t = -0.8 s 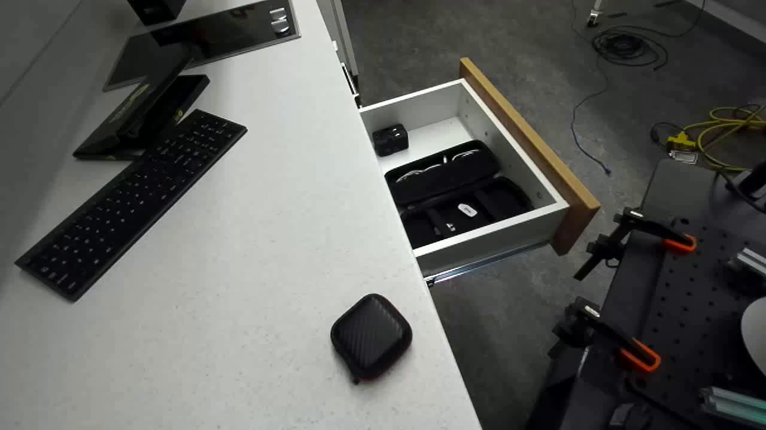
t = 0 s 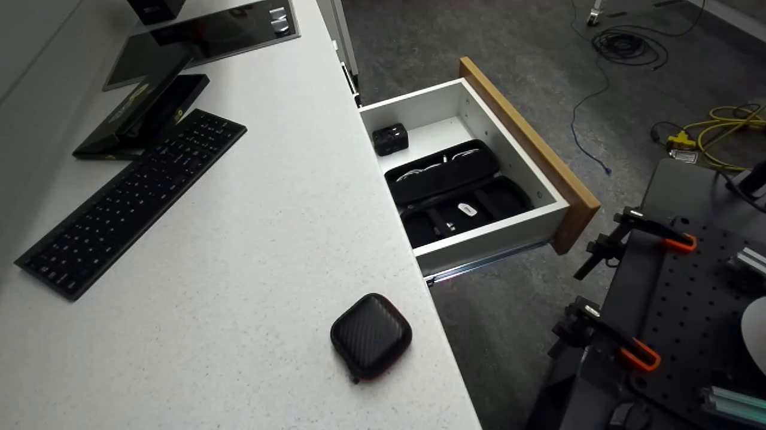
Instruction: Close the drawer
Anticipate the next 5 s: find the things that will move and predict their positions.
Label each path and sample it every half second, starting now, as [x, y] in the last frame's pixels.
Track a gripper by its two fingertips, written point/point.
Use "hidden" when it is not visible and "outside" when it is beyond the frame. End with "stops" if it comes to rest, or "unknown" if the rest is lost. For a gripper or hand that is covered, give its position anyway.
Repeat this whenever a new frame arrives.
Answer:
white drawer with wooden front: [462, 177] [462, 177] [462, 177] [462, 177] [462, 177] [462, 177] [445, 182] [404, 195] [387, 200] [378, 203] [333, 219]
robot gripper: outside outside [557, 56]/[603, 41] [548, 71]/[595, 56] [533, 93]/[580, 79] [513, 110]/[557, 101] [488, 121]/[529, 116] [452, 129]/[495, 126] [440, 134]/[483, 129] [433, 142]/[475, 136] [396, 170]/[436, 167]

